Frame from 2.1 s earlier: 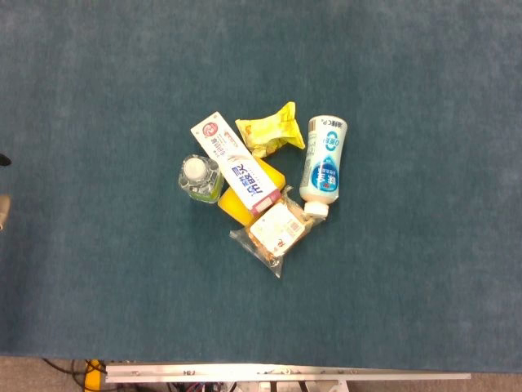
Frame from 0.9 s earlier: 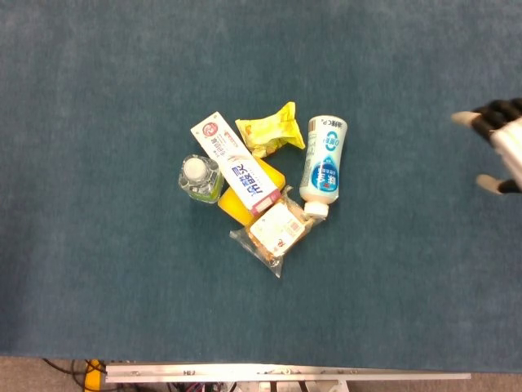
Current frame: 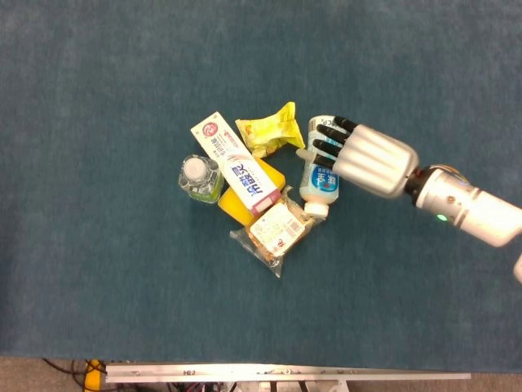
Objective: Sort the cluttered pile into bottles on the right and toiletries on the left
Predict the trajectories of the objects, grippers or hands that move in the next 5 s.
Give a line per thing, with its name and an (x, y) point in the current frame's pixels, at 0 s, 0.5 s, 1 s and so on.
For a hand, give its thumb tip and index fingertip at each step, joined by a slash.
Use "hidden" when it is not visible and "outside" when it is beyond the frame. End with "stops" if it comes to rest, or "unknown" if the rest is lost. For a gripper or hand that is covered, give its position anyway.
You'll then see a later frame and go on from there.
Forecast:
white drink bottle with blue label: (323, 163) (324, 162) (326, 161) (348, 152) (392, 128) (414, 121) stops
yellow snack packet: (271, 132) (272, 132) (274, 132) (297, 131) (343, 111) (368, 100) stops
right robot hand: (341, 176)/(298, 153) (333, 176)/(294, 157) (331, 177)/(298, 161) (349, 167)/(315, 147) (392, 147)/(360, 117) (414, 140)/(383, 107) (410, 144)/(377, 111) (409, 141)/(369, 88) (398, 119)/(361, 55) (384, 111)/(352, 51) (377, 115)/(344, 60)

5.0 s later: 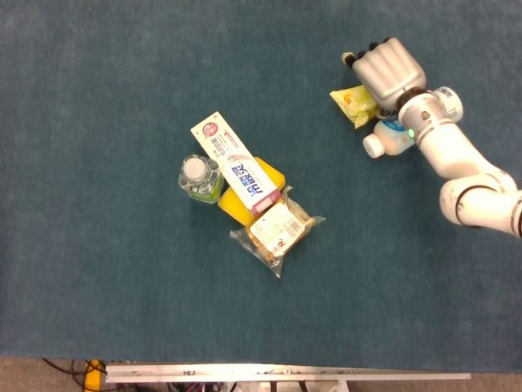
yellow snack packet: (367, 98) (364, 98) (355, 92) (329, 111) (315, 163) (336, 215) (333, 251) (331, 256) stops
left robot hand: outside outside outside outside outside outside outside outside outside (32, 194)/(47, 146) (27, 185)/(41, 132)
right robot hand: (378, 114)/(344, 58) (367, 116)/(344, 79) (356, 110)/(339, 75) (332, 128)/(318, 94) (323, 177)/(303, 148) (345, 226)/(321, 200) (345, 260)/(310, 236) (339, 257)/(279, 224) (349, 214)/(296, 167) (381, 175)/(340, 114) (360, 174)/(318, 111)

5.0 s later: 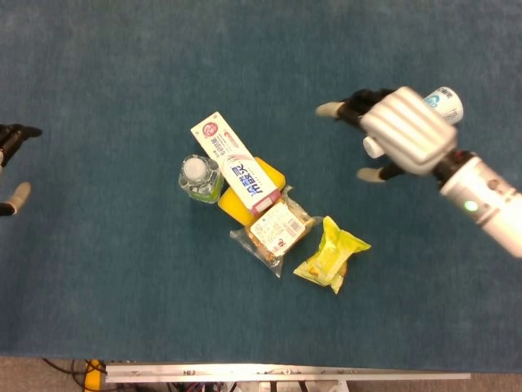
clear water bottle with green label: (201, 179) (201, 179) (201, 179) (201, 179) (201, 178) (198, 176) (198, 176) (197, 172) (214, 147) (267, 107) (353, 135)
toothpaste box: (236, 163) (236, 163) (236, 163) (236, 163) (236, 163) (236, 164) (236, 163) (238, 161) (247, 151) stops
left robot hand: (27, 185)/(41, 132) (0, 203)/(7, 146) outside outside outside outside outside outside outside outside outside
right robot hand: (360, 174)/(318, 111) (287, 198)/(241, 143) (242, 191)/(193, 128) (214, 198)/(167, 136) (205, 201)/(170, 157) (199, 198)/(175, 163) (196, 198)/(176, 163) (195, 193)/(177, 159) (211, 169)/(193, 130) (268, 130)/(247, 87) (357, 158)/(335, 114)

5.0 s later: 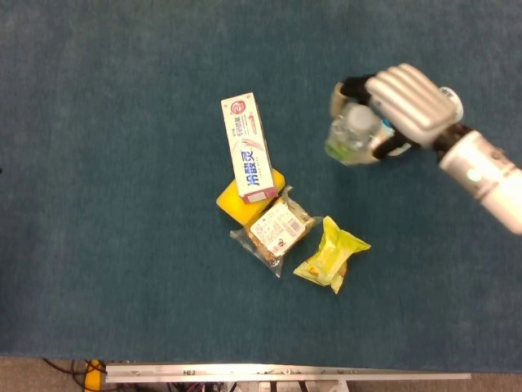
clear water bottle with green label: (353, 135) (406, 158) (418, 170) (412, 165) stops
left robot hand: outside (6, 226)/(16, 171) (6, 227)/(15, 173) (11, 223)/(21, 169) (31, 210)/(47, 158) (96, 193)/(125, 148) (150, 195)/(193, 157) (194, 199)/(247, 166) (218, 198)/(274, 170) (226, 199)/(282, 173) (228, 198)/(279, 175)
right robot hand: (357, 158)/(335, 114) (403, 181)/(389, 137) (417, 187)/(400, 145) (422, 171)/(394, 117) (437, 153)/(414, 91) (463, 128)/(449, 58) (464, 129)/(452, 56) (457, 125)/(444, 52) (463, 117)/(453, 44) (472, 113)/(465, 41) (477, 112)/(471, 40)

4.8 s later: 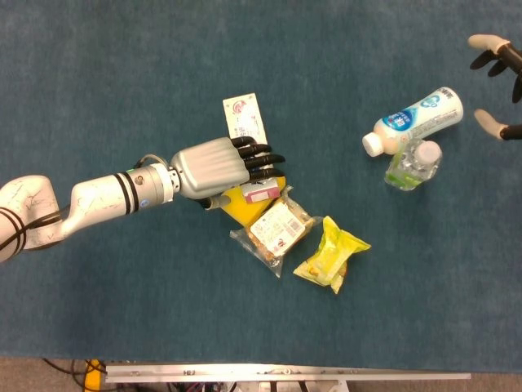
toothpaste box: (250, 148) (248, 146) (250, 147) (248, 147) (229, 138) (154, 126) (111, 134) (113, 140) stops
left robot hand: (228, 199)/(283, 174) (228, 197)/(274, 176) (231, 199)/(273, 180) (229, 198)/(269, 180) (210, 188)/(248, 168) (142, 176)/(175, 152) (106, 184)/(139, 156) (116, 179)/(157, 143) (162, 188)/(204, 155) (209, 209)/(257, 178) (228, 203)/(277, 176)
right robot hand: (477, 113)/(471, 41) (478, 110)/(472, 38) (479, 110)/(473, 38) (480, 110)/(475, 37) (476, 109)/(472, 36) (466, 110)/(460, 37) (461, 112)/(454, 40) (466, 113)/(460, 40) (466, 116)/(459, 43) (469, 117)/(463, 44) (477, 115)/(472, 42)

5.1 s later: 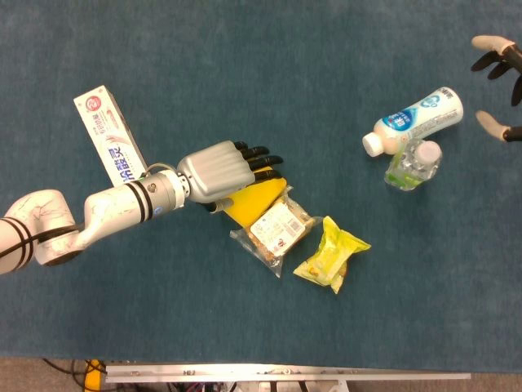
yellow sponge: (252, 193) (251, 193) (252, 193) (253, 193) (252, 194) (254, 195) (243, 194) (225, 184) (187, 159) (147, 133) (129, 122)
left robot hand: (232, 202)/(281, 176) (226, 200)/(277, 171) (215, 208)/(269, 176) (225, 213)/(281, 182) (223, 216)/(282, 183) (235, 217)/(281, 193) (228, 212)/(268, 187) (214, 200)/(242, 181) (176, 177)/(203, 156) (139, 154)/(165, 129) (121, 145)/(148, 117)
right robot hand: (479, 114)/(474, 42) (479, 114)/(474, 41) (480, 112)/(475, 40) (484, 113)/(481, 40) (485, 113)/(482, 39) (489, 111)/(487, 38) (488, 111)/(485, 38) (486, 110)/(484, 36) (485, 110)/(483, 35) (482, 112)/(480, 37) (480, 113)/(477, 38)

